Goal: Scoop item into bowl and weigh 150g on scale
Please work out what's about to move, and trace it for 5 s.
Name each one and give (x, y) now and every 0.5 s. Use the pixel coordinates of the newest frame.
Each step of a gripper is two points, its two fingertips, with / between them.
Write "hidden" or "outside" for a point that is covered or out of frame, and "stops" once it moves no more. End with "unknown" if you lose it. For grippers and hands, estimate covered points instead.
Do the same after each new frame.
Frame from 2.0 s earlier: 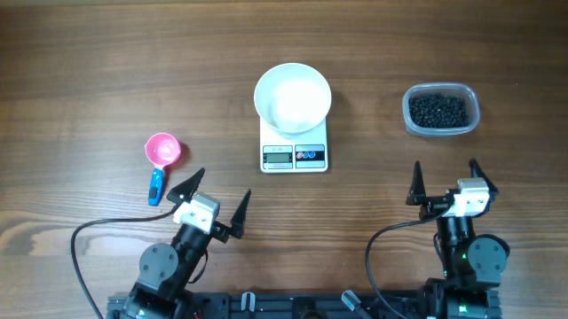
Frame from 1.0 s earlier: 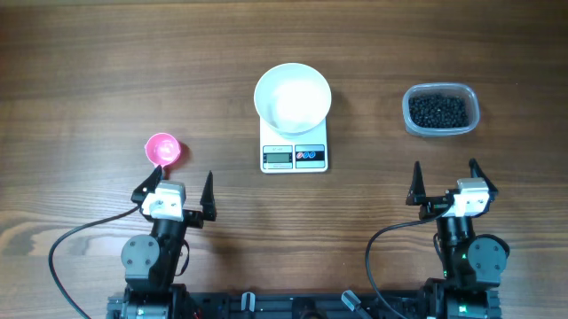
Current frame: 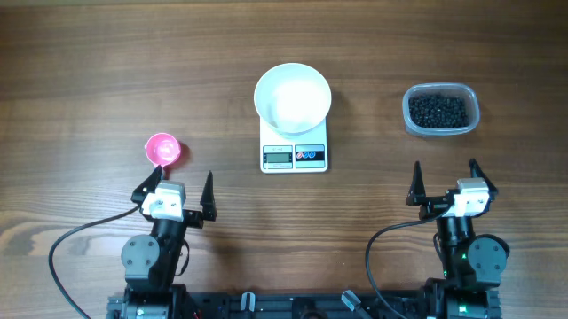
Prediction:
robot's left gripper: (163, 167)/(210, 174) (163, 167)/(210, 174) (163, 167)/(210, 174) (162, 167)/(210, 174) (164, 166)/(211, 174) (168, 135)/(214, 145) (187, 110)/(228, 116) (174, 111)/(213, 111) (145, 121)/(180, 109) (137, 130)/(166, 121) (152, 138)/(170, 133)
robot's right gripper: (418, 163)/(470, 160) (418, 163)/(470, 160) (418, 163)/(470, 160) (418, 163)/(470, 160) (418, 163)/(470, 160) (418, 163)/(470, 160) (400, 168)/(446, 158) (390, 145)/(430, 136) (372, 120)/(399, 114) (369, 114)/(390, 120) (371, 112)/(394, 120)

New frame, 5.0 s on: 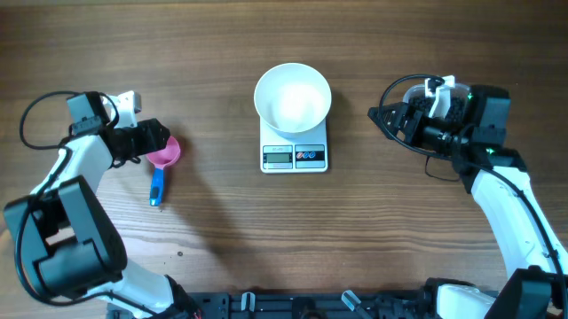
pink scoop with blue handle: (161, 163) (171, 144) (176, 149) (176, 152) (177, 157) (179, 162) (179, 166) (179, 170) stops
robot's left gripper: (152, 138)/(170, 133) (164, 138)/(164, 138) (162, 125)/(162, 125) (167, 109)/(168, 108) (168, 132)/(178, 129) (161, 138)/(173, 136) (162, 144)/(178, 141) (162, 145)/(179, 144) (156, 140)/(175, 138) (153, 147)/(175, 145) (161, 152)/(181, 152)
robot's right gripper: (371, 112)/(394, 120) (374, 109)/(397, 121) (374, 109)/(397, 122) (376, 110)/(399, 124) (379, 111)/(403, 126) (378, 112)/(403, 126) (379, 111)/(404, 126) (379, 112)/(405, 126) (380, 112)/(407, 125) (382, 115)/(410, 127) (384, 115)/(413, 128)

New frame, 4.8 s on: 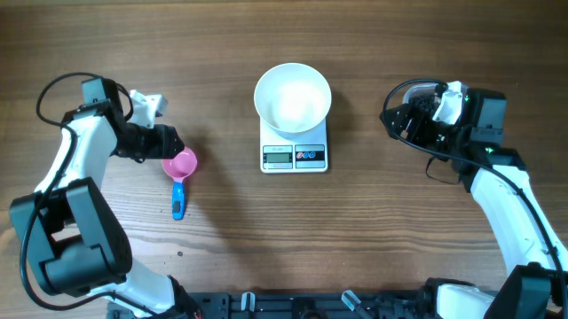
pink scoop with blue handle: (179, 175) (179, 173) (184, 165) (196, 114) (219, 66) (250, 67) (271, 70) (276, 72) stops
robot's left gripper: (164, 147)/(184, 147) (160, 149)/(180, 149) (174, 156)/(174, 156) (174, 100)/(174, 99) (215, 74)/(215, 74) (259, 78)/(260, 77) (263, 79)/(263, 79) (272, 84)/(273, 84) (272, 86)/(272, 86) (271, 86)/(272, 86) (268, 84)/(268, 84)
robot's right gripper: (383, 115)/(413, 128) (384, 115)/(413, 128) (384, 116)/(414, 129) (340, 96)/(367, 95) (295, 83)/(319, 73) (272, 95)/(294, 87) (282, 87)/(298, 83) (285, 88)/(296, 86) (288, 86)/(297, 84) (293, 85)/(295, 85) (295, 84)/(297, 84)

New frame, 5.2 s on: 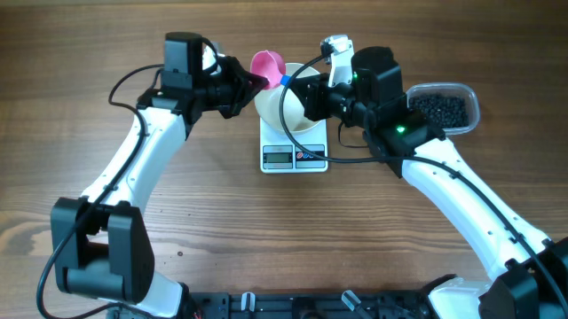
pink scoop with blue handle: (276, 73) (287, 65) (299, 62) (329, 65) (376, 74) (406, 84) (409, 86) stops
robot's left gripper: (265, 81)/(265, 80) (257, 71)/(257, 70) (241, 60)/(244, 54) (225, 56)/(231, 50) (208, 71)/(217, 66) (251, 93)/(260, 92) (315, 149)/(315, 149) (315, 159)/(315, 159) (302, 150)/(302, 150) (304, 152)/(304, 152) (304, 154)/(304, 154)
robot's right gripper: (295, 83)/(297, 83) (297, 78)/(299, 78) (310, 74)/(311, 74) (343, 84)/(345, 85) (398, 87)/(400, 88) (414, 90)/(415, 91) stops

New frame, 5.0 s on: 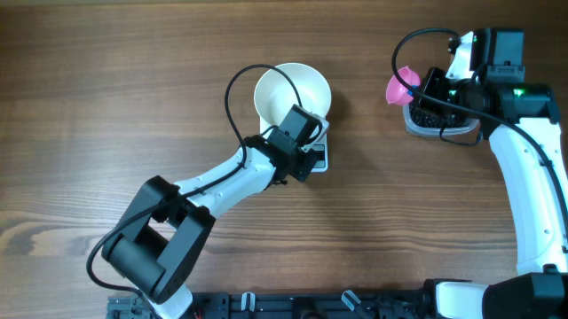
pink scoop with blue handle: (409, 88) (409, 89) (409, 90) (409, 90) (409, 90) (409, 90) (409, 91) (409, 91) (411, 84) (413, 66) (417, 44)
robot's left gripper: (304, 154)/(304, 154) (304, 154)/(304, 154) (304, 153)/(304, 153) (303, 155)/(303, 155) (302, 155)/(302, 155) (302, 156)/(302, 156) (301, 155)/(301, 155) (308, 142)/(308, 142) (275, 112)/(275, 112) (250, 100)/(250, 100) (249, 106)/(249, 106)
robot's right gripper: (416, 93)/(418, 94) (416, 94)/(418, 95) (416, 94)/(418, 95) (416, 95)/(418, 96) (416, 95)/(418, 96) (416, 95)/(418, 96) (416, 95)/(418, 96) (416, 96)/(418, 97) (417, 89)/(419, 90) (418, 76)/(420, 76) (421, 53)/(423, 53)

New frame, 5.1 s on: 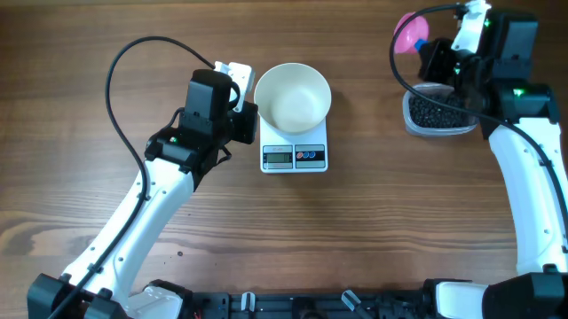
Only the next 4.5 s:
pink scoop with blue handle: (418, 39) (433, 26) stops
robot's left gripper: (249, 106)/(249, 106) (254, 139)/(254, 139) (256, 144)/(256, 144) (255, 147)/(255, 147) (253, 154)/(253, 154) (255, 148)/(255, 148) (239, 134)/(239, 134) (239, 154)/(239, 154) (235, 154)/(235, 154) (231, 151)/(243, 159)
robot's right gripper: (425, 47)/(427, 48) (437, 37)/(439, 38) stops

